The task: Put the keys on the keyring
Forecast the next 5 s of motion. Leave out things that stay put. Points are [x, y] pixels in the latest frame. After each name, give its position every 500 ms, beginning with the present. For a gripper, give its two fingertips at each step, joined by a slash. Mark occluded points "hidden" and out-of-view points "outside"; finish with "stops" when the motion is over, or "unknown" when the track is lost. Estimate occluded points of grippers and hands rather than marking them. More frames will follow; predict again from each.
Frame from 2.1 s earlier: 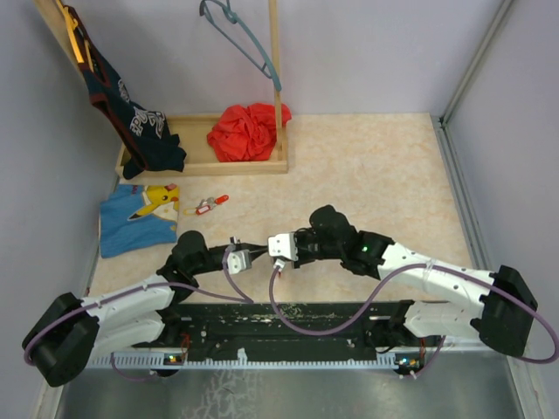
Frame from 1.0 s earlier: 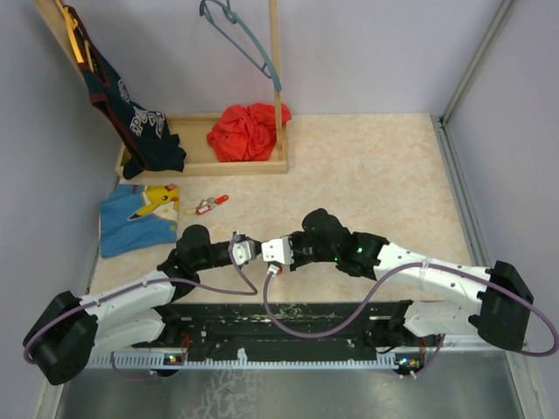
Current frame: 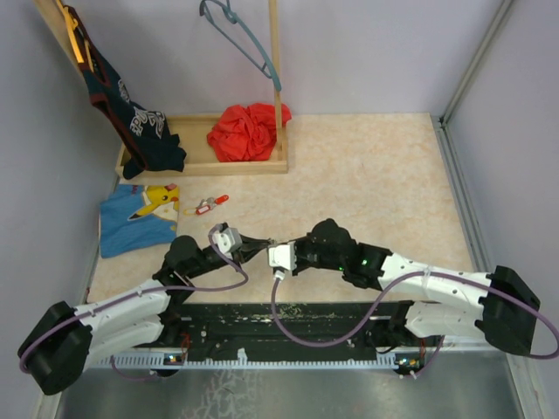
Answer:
robot's right gripper: [277, 248]/[277, 245] [278, 246]/[278, 238] [273, 242]/[274, 235] [276, 240]/[276, 238] [276, 239]/[276, 239] [278, 234]/[279, 234] [280, 235]/[280, 235] [279, 237]/[279, 237] [281, 237]/[281, 237] [284, 238]/[284, 238] [277, 242]/[277, 241]

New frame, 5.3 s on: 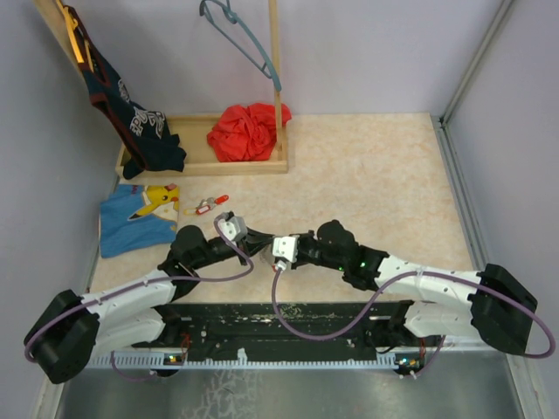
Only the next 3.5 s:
metal keyring holder with red handle: [272, 255] [274, 254] [276, 252] [280, 223] [283, 224] [291, 229] stops
robot's left gripper: [276, 237]/[276, 237] [271, 236]/[271, 236] [266, 228]/[270, 235] [247, 216]/[258, 227] [234, 217]/[255, 231] [224, 223]/[249, 230] [209, 215]/[236, 219] [186, 209]/[215, 212]
robot's right gripper: [276, 241]/[276, 240] [279, 243]/[279, 243] [281, 235]/[281, 234] [280, 207]/[280, 207] [306, 224]/[306, 224] [318, 238]/[321, 236] [322, 222]/[349, 213] [343, 214]/[373, 208]

